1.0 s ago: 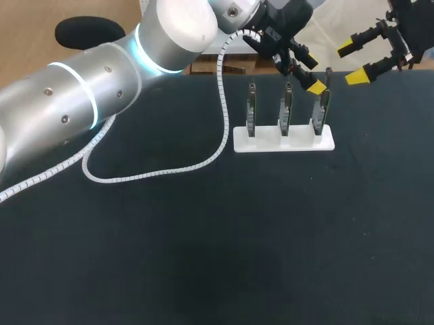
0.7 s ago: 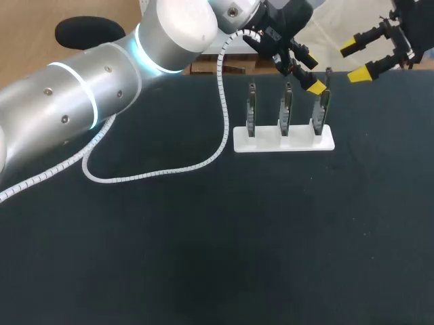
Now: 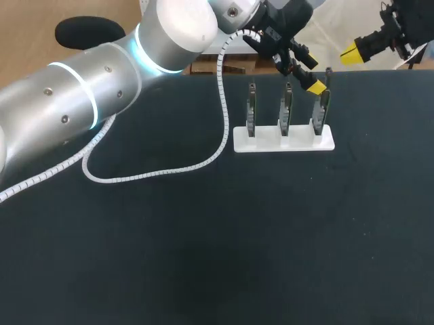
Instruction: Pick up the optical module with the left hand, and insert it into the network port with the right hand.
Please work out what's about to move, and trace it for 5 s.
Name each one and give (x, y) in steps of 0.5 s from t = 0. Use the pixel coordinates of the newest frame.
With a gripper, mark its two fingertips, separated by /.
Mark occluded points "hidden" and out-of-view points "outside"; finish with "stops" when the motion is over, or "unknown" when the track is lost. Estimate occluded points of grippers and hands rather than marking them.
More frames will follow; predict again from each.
small metal optical module: (328, 80) (328, 80) (328, 80) (327, 83) (327, 86) (327, 88) (326, 89) stops
robot's right gripper: (341, 59)/(341, 59) (330, 60)/(330, 59) (327, 61)/(327, 61) (327, 66)/(327, 66) (325, 75)/(325, 75) (325, 78)/(325, 78) (325, 79)/(325, 79) stops

